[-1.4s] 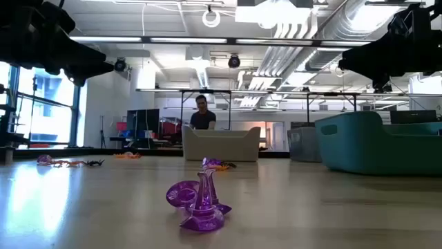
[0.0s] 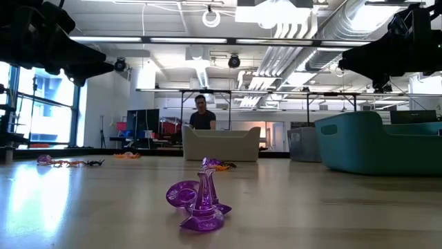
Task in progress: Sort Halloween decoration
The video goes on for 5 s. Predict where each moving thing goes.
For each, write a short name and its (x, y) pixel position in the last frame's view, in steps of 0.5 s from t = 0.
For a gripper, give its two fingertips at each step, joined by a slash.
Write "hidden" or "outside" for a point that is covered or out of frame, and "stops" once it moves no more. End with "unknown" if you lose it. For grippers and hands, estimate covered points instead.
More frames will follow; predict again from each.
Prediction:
robot's right gripper: (342, 57)/(339, 64) (342, 57)/(339, 64) (342, 57)/(339, 64) (342, 57)/(339, 64) (341, 59)/(339, 64) (341, 57)/(339, 65) (341, 57)/(339, 67) (339, 55)/(339, 64) (341, 46)/(339, 56) (357, 52)/(357, 63) outside

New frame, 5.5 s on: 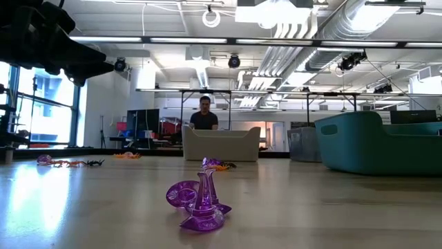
black plastic spider: hidden hidden hidden hidden hidden hidden hidden hidden (354, 27) (349, 61) (338, 94)
robot's right gripper: outside outside outside outside outside outside outside outside (372, 25)/(372, 25) (358, 71)/(358, 71) (337, 101)/(337, 101)

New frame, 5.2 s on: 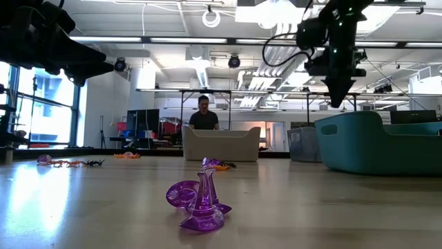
robot's right gripper: (335, 110)/(335, 110) (328, 137)/(328, 137) (327, 147)/(328, 146) (327, 138)/(333, 138) (355, 94)/(361, 97) outside outside outside outside outside outside

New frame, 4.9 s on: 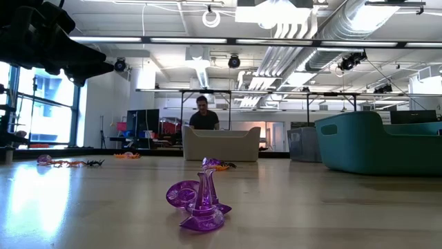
robot's right gripper: outside outside outside outside outside (405, 45)/(405, 45) (347, 73)/(347, 73) (320, 105)/(323, 105) (326, 95)/(332, 96) (365, 50)/(373, 55) outside

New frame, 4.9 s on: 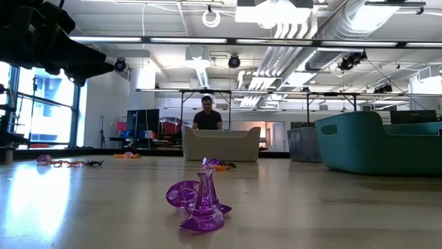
robot's right gripper: outside outside outside outside outside outside outside (389, 62)/(389, 62) (321, 87)/(321, 87) (314, 117)/(314, 117) (319, 119)/(325, 118)

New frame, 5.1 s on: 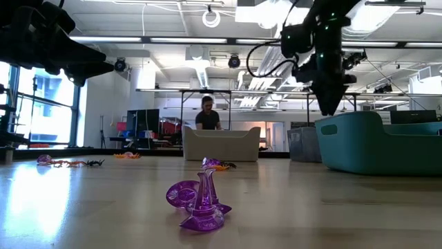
small orange decoration: hidden hidden hidden hidden hidden hidden hidden hidden (399, 91) (400, 101) hidden
robot's right gripper: (325, 115)/(331, 115) (358, 81)/(364, 83) outside outside outside outside outside outside (416, 83)/(416, 83) (397, 111)/(397, 111) (385, 129)/(386, 129)

